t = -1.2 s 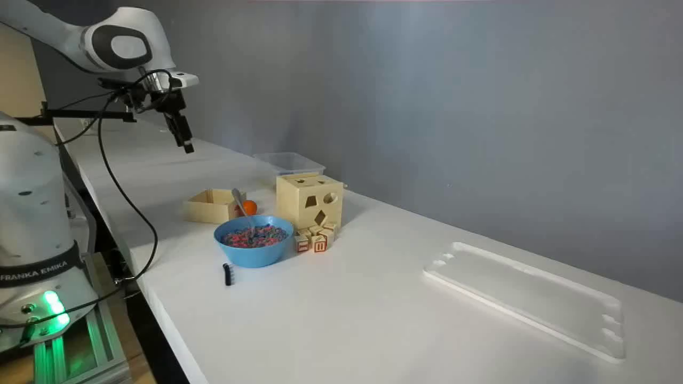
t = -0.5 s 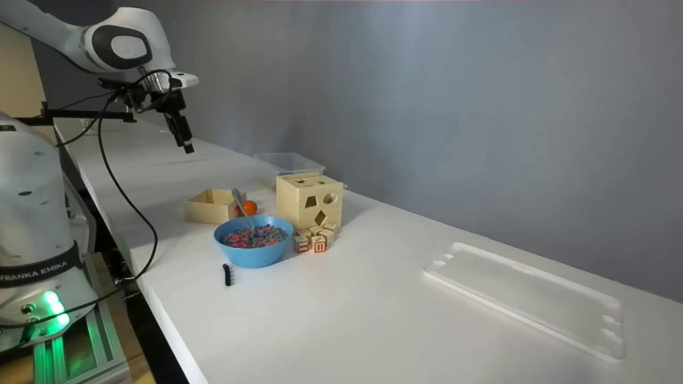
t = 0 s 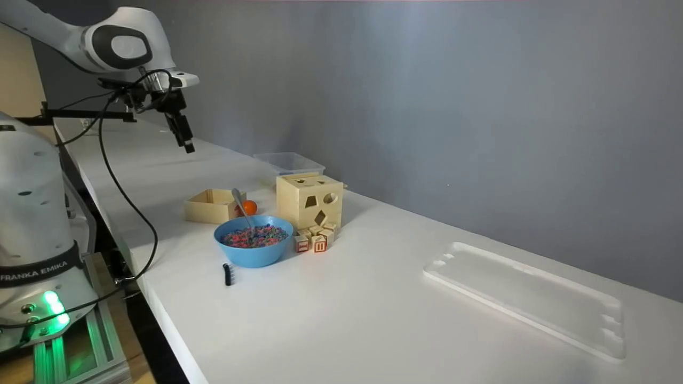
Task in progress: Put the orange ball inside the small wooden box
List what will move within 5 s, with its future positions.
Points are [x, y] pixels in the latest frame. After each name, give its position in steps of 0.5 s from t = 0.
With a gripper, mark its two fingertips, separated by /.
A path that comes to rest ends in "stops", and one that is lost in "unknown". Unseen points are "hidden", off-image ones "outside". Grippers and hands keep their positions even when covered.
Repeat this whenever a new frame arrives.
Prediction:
gripper: [191, 151]/[184, 145] [218, 158]/[218, 149] [225, 181]/[234, 171] [231, 188]/[240, 178] [243, 198]/[254, 185] [241, 199]/[253, 186] [239, 201]/[252, 188] [237, 205]/[250, 192] [239, 207]/[250, 196] [242, 211]/[253, 199] [247, 214]/[253, 206]

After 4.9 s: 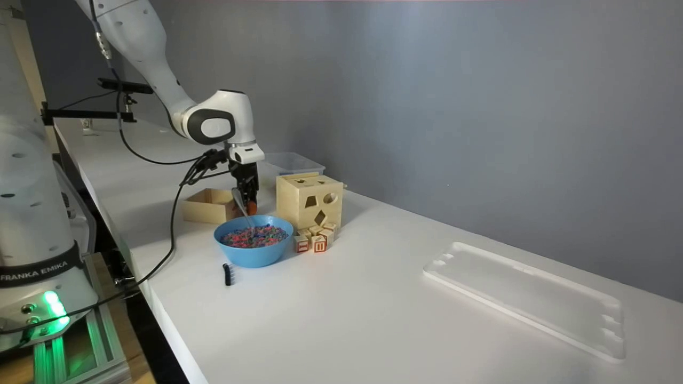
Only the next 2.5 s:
orange ball: [250, 208] [248, 197] [221, 175] [210, 177] hidden hidden
gripper: [246, 214]/[253, 205] [247, 205]/[252, 197] [223, 178]/[227, 175] [210, 181]/[213, 176] [212, 192]/[215, 186] [207, 202]/[211, 195]

